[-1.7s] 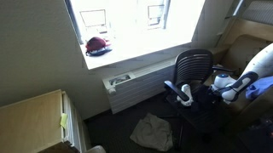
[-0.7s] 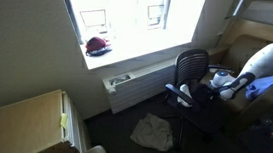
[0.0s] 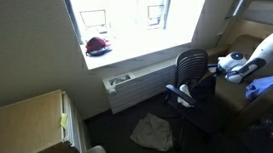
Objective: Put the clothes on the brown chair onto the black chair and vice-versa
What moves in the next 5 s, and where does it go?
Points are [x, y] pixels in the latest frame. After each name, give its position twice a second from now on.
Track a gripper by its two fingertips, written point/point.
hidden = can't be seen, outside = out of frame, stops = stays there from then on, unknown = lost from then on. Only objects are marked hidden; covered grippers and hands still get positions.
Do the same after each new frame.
dark navy garment: [202, 89] [215, 81] [226, 74] [238, 68] [247, 64] [248, 67] [238, 81] stops
gripper: [214, 76]/[214, 76] [236, 53]/[236, 53] [249, 49]/[248, 49] [271, 32]/[271, 33] outside outside outside/[269, 31] outside/[266, 44] outside/[270, 65] outside outside

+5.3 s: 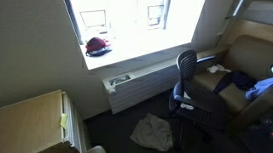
light blue shirt: [260, 87] [261, 87] [261, 87] [264, 83] [256, 62] [247, 49] [235, 49] [222, 50] [211, 50] [202, 51] [203, 52]
gripper: outside outside outside outside outside [269, 32]/[269, 31] [251, 35]/[251, 34] [226, 31]/[226, 30] [216, 34]/[216, 33] [210, 30]/[210, 29] [210, 31]/[210, 30]

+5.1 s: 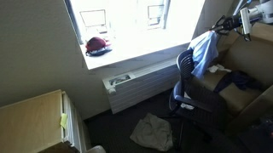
light blue shirt: [203, 52] [199, 59] [195, 65] [192, 71] stops
gripper: [210, 33]/[209, 30] [218, 45]/[213, 37] [222, 51]/[214, 42] [233, 63]/[222, 55] [231, 75]/[219, 70] [224, 90]/[212, 89] [220, 91]/[209, 91] [213, 95]/[203, 94] [210, 90]/[200, 89] [205, 91]/[196, 88] [208, 98]/[198, 96]

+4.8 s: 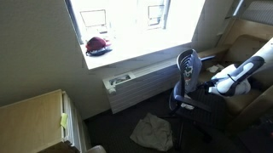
white garment: [186, 101] [186, 101] [186, 101] [186, 101] [186, 101] [186, 101] [186, 101] [186, 101] [186, 101] [186, 96] [187, 81]
gripper: [205, 92]/[196, 90] [212, 103]/[201, 101] [212, 106]/[201, 104] [203, 105]/[194, 102] [202, 104]/[193, 101] [199, 105]/[191, 101] [201, 106]/[192, 103] [196, 106]/[193, 104] [194, 104]/[194, 104] [187, 84]/[186, 84] [185, 60]/[185, 60]

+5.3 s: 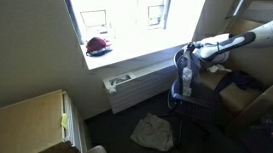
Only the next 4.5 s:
white garment: [187, 73] [186, 70] [189, 66] [210, 51] [230, 41] [245, 44] [259, 51] [253, 65] [244, 82] [241, 88]
gripper: [185, 49]/[185, 49] [184, 35]/[184, 35] [198, 37]/[198, 37] [229, 10]/[229, 9] outside outside outside outside [268, 48]/[267, 47] [266, 49]/[264, 46]

